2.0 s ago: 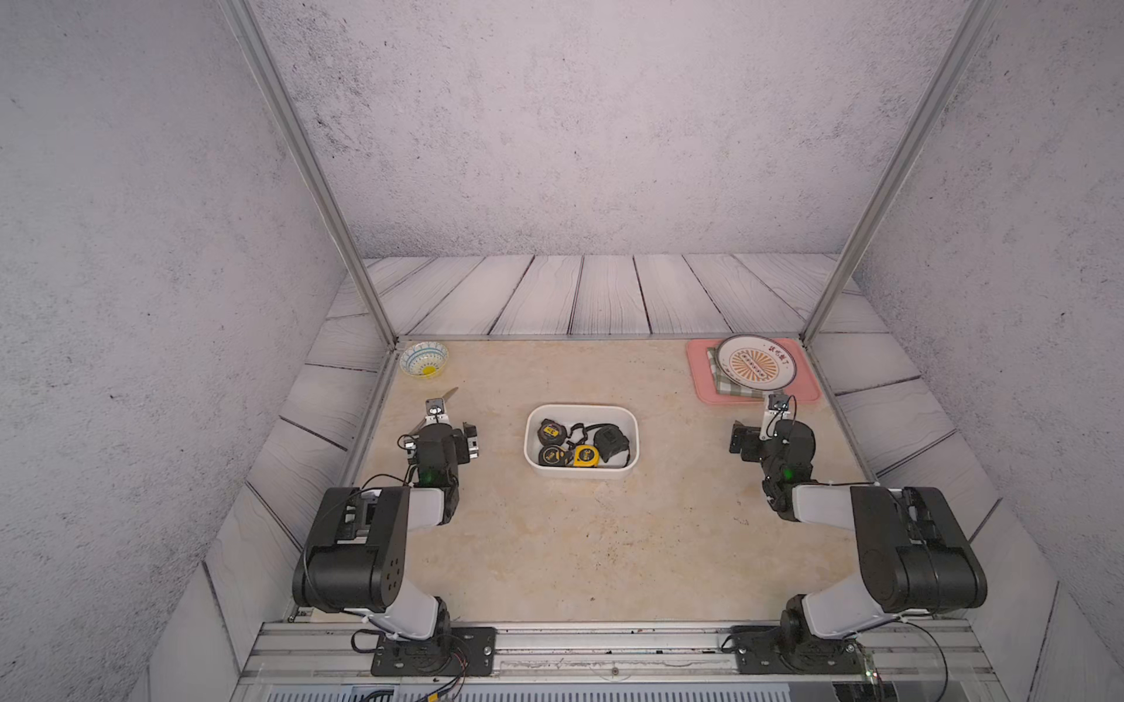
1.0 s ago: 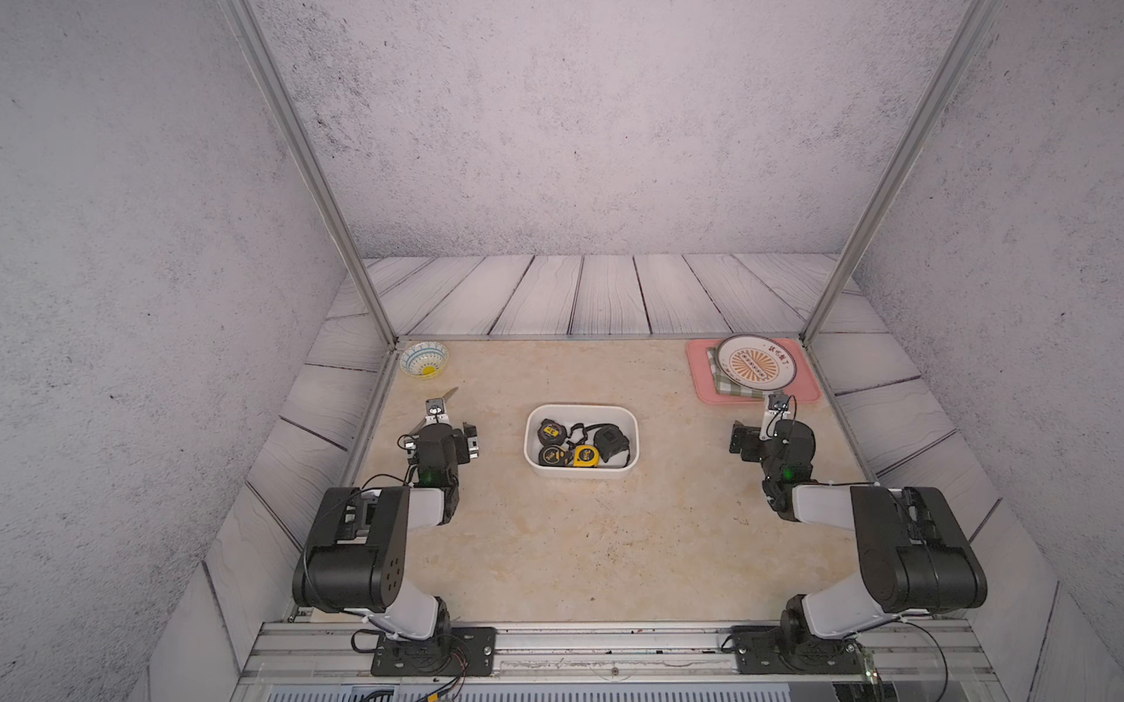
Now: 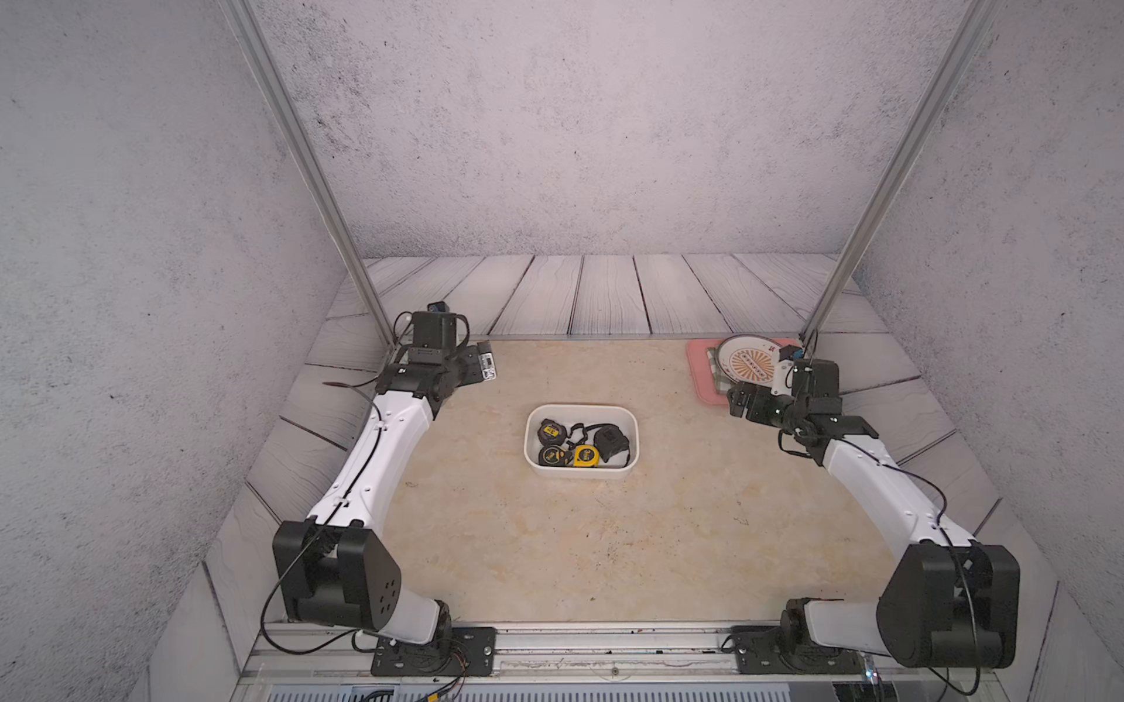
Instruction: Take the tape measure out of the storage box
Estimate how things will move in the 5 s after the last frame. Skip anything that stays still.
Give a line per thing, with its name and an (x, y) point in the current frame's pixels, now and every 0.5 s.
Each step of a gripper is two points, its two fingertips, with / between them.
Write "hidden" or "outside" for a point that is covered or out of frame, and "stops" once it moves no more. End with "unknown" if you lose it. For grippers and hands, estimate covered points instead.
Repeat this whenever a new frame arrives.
black tape measure with yellow label: (551, 432) (551, 432) (551, 432) (551, 432) (551, 432) (551, 432) (551, 432) (550, 431) (551, 428) (553, 418) (559, 388)
robot's left gripper: (445, 368)/(489, 358) (521, 399)/(566, 393) (540, 421)/(584, 414) (546, 428)/(588, 420) (542, 431)/(583, 426) (535, 430)/(574, 426) (540, 434)/(575, 430) (539, 445)/(573, 443) (543, 439)/(572, 437) (544, 433)/(573, 431) (564, 403)/(594, 391)
robot's right gripper: (728, 393)/(769, 404) (690, 397)/(730, 403) (680, 413)/(722, 413) (679, 416)/(722, 414) (680, 418)/(723, 415) (682, 418)/(725, 415) (682, 418)/(726, 415) (680, 421)/(723, 418) (680, 422)/(723, 419) (678, 423)/(720, 420) (671, 415)/(709, 414)

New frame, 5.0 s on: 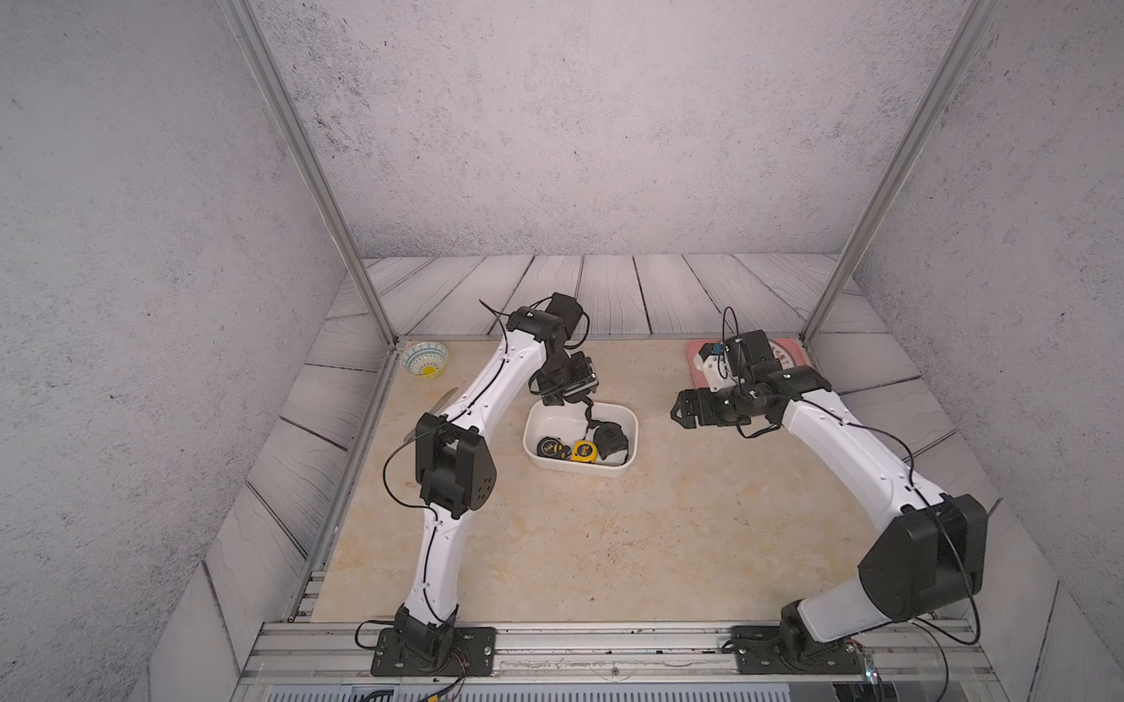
black tape measure with yellow label: (559, 388) (611, 366) (645, 356) (655, 365) (660, 367) (661, 366) (667, 365) (698, 384) (693, 413) (687, 427) (688, 429)
robot's left gripper: (564, 403)/(594, 391) (623, 381)/(639, 352) (652, 373)/(664, 340) (659, 383)/(671, 350) (664, 383)/(676, 349) (666, 378)/(676, 345) (653, 387)/(669, 342) (578, 374)/(606, 340) (534, 394)/(575, 377) (529, 393)/(572, 385) (530, 400)/(573, 398)
robot's right gripper: (671, 415)/(709, 414) (667, 386)/(700, 381) (646, 377)/(678, 370) (645, 369)/(676, 362) (642, 364)/(668, 357) (649, 359)/(664, 356) (662, 364)/(679, 362) (719, 381)/(732, 389) (690, 408)/(700, 418) (684, 420)/(692, 432) (685, 425)/(703, 446)

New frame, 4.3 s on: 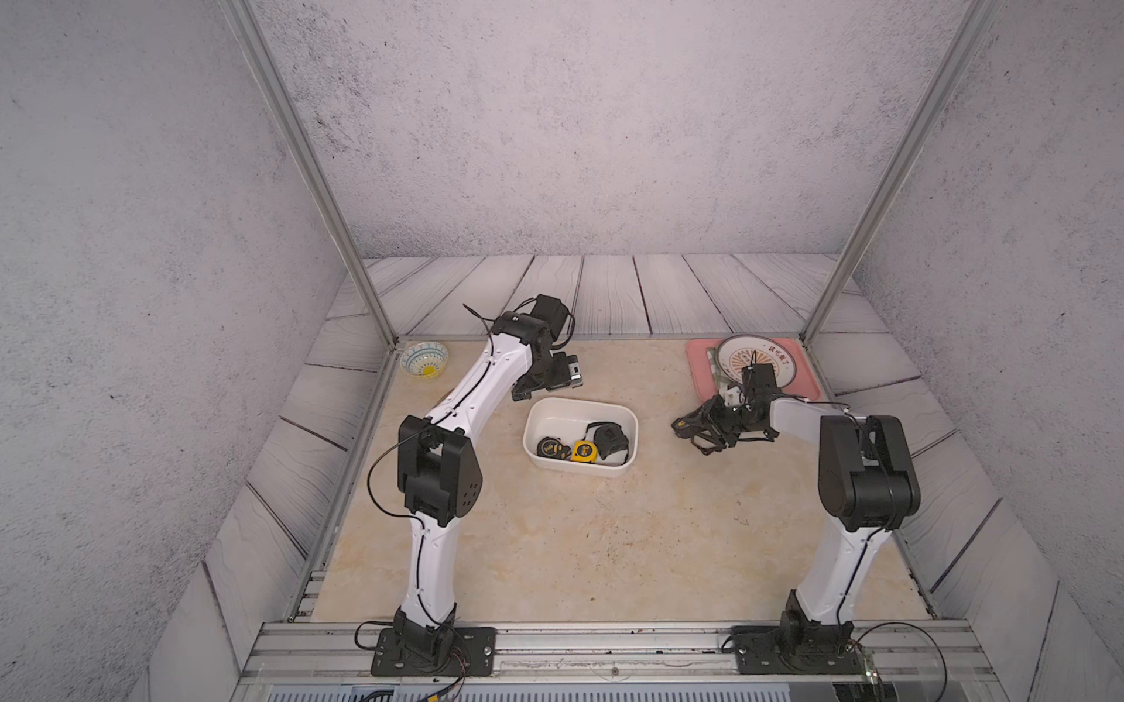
yellow tape measure: (583, 451) (583, 451) (583, 451) (583, 451) (583, 451) (582, 451) (580, 451) (577, 443) (576, 431) stops
robot's left gripper: (531, 395)/(573, 385) (529, 398)/(572, 394) (530, 403)/(573, 406) (548, 426)/(587, 440) (564, 435)/(599, 454) (568, 438)/(600, 462) (576, 444)/(599, 462) (575, 441)/(593, 454) (577, 404)/(596, 416) (582, 401)/(587, 403) (555, 406)/(590, 421)
robot's right gripper: (683, 420)/(692, 431) (684, 425)/(698, 442) (695, 420)/(718, 443) (710, 392)/(737, 413) (709, 392)/(736, 412) (709, 389)/(736, 409) (709, 390)/(736, 410) (708, 390)/(735, 410) (706, 389)/(732, 409) stops

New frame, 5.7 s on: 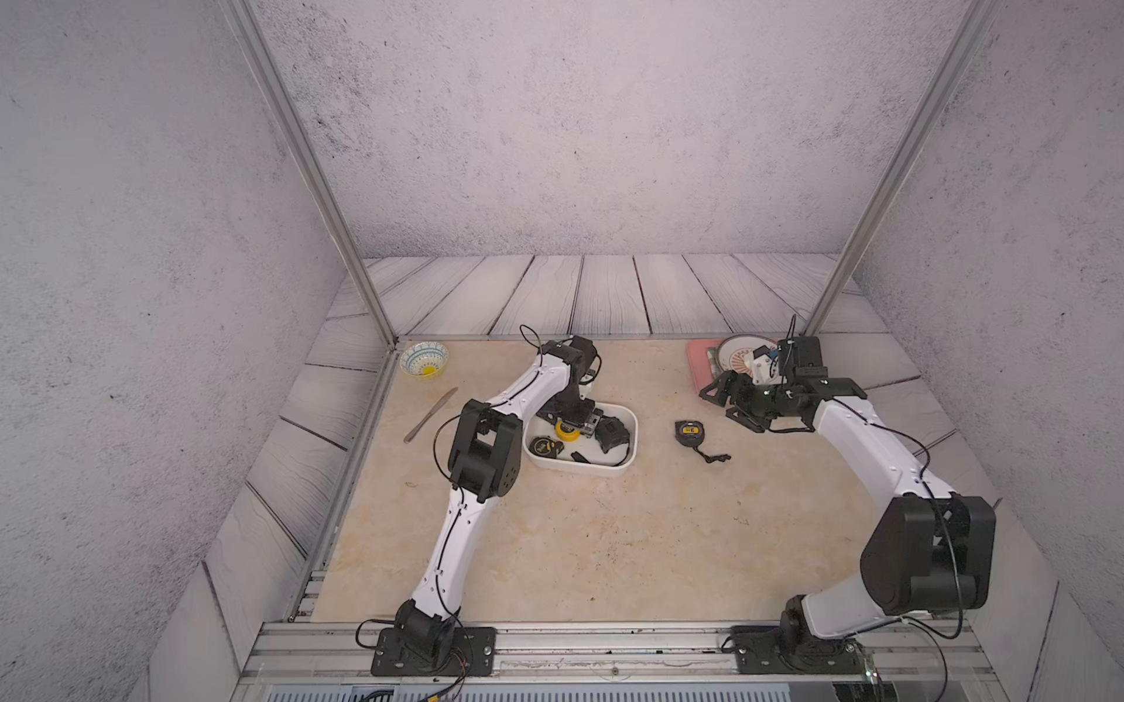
yellow tape measure: (569, 430) (569, 430) (565, 426) (583, 395) (616, 370) (630, 357) (642, 361) (649, 361) (664, 366) (692, 397) (691, 443)
robot's left gripper: (556, 423)/(590, 436) (557, 427)/(584, 437) (555, 423)/(577, 431) (564, 382)/(591, 382) (614, 383)/(629, 361) (638, 365)/(647, 339) (646, 375)/(655, 348) (650, 370)/(659, 344) (651, 373)/(664, 330) (592, 366)/(619, 333) (554, 393)/(592, 390)
robot's right gripper: (701, 394)/(726, 413) (701, 394)/(726, 413) (701, 393)/(725, 413) (673, 407)/(699, 419) (659, 389)/(686, 392) (640, 380)/(665, 380) (636, 361)/(660, 360) (641, 363)/(651, 364) (649, 363)/(659, 363) (688, 404)/(698, 407) (683, 449)/(691, 456)

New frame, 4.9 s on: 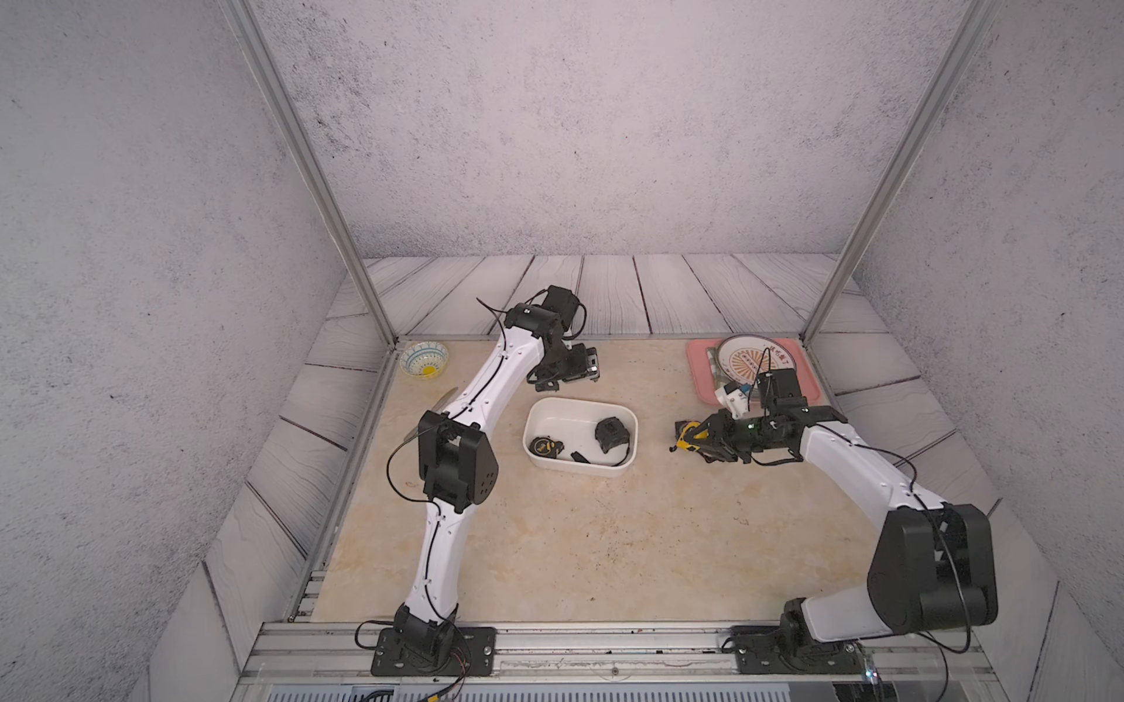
yellow tape measure: (692, 435) (689, 464) (688, 478) stops
robot's left gripper: (559, 387)/(597, 378) (545, 401)/(582, 404) (539, 404)/(580, 410) (527, 403)/(568, 414) (526, 403)/(566, 416) (524, 407)/(563, 424) (541, 435)/(578, 454) (543, 431)/(579, 450) (535, 429)/(571, 451) (534, 436)/(567, 457) (541, 440)/(564, 455)
robot's right gripper: (685, 439)/(693, 446) (681, 469)/(689, 476) (682, 476)/(691, 484) (684, 476)/(693, 484) (685, 479)/(707, 495) (697, 457)/(728, 474) (701, 429)/(732, 445) stops

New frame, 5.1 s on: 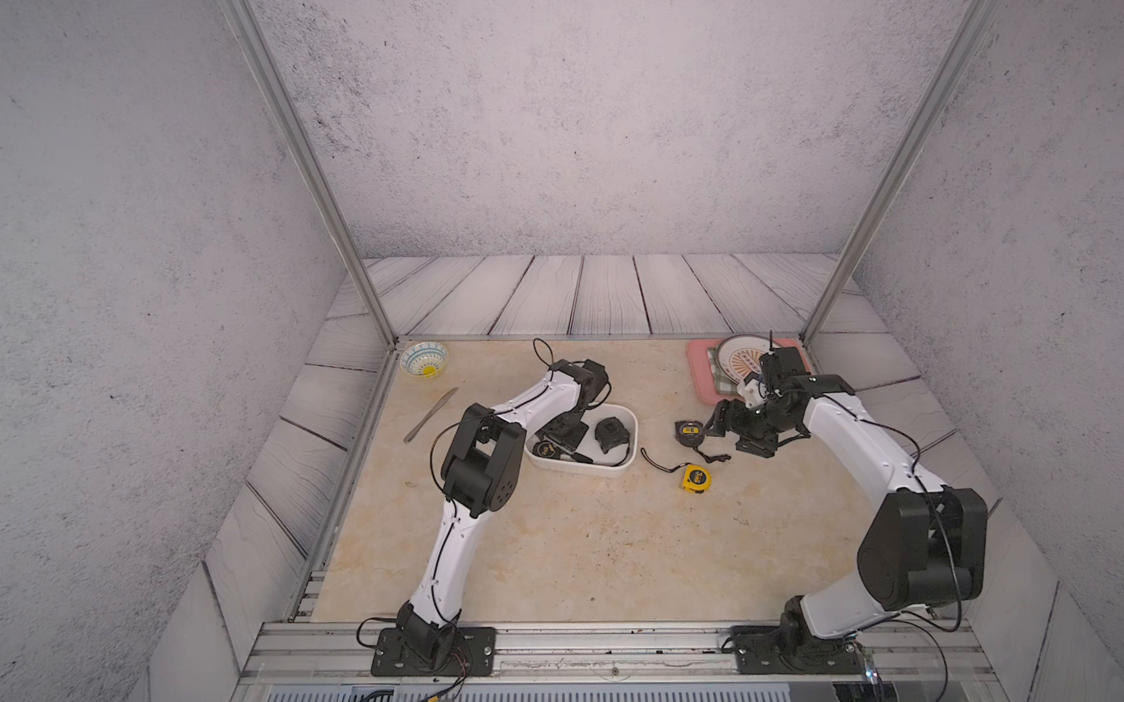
robot's left gripper: (544, 441)/(563, 452) (553, 439)/(563, 444) (550, 428)/(572, 440) (537, 430)/(567, 447) (534, 434)/(564, 452) (532, 441)/(563, 459) (545, 446)/(554, 451) (550, 442)/(550, 443) (555, 426)/(556, 427) (536, 431)/(562, 445) (531, 433)/(566, 451)

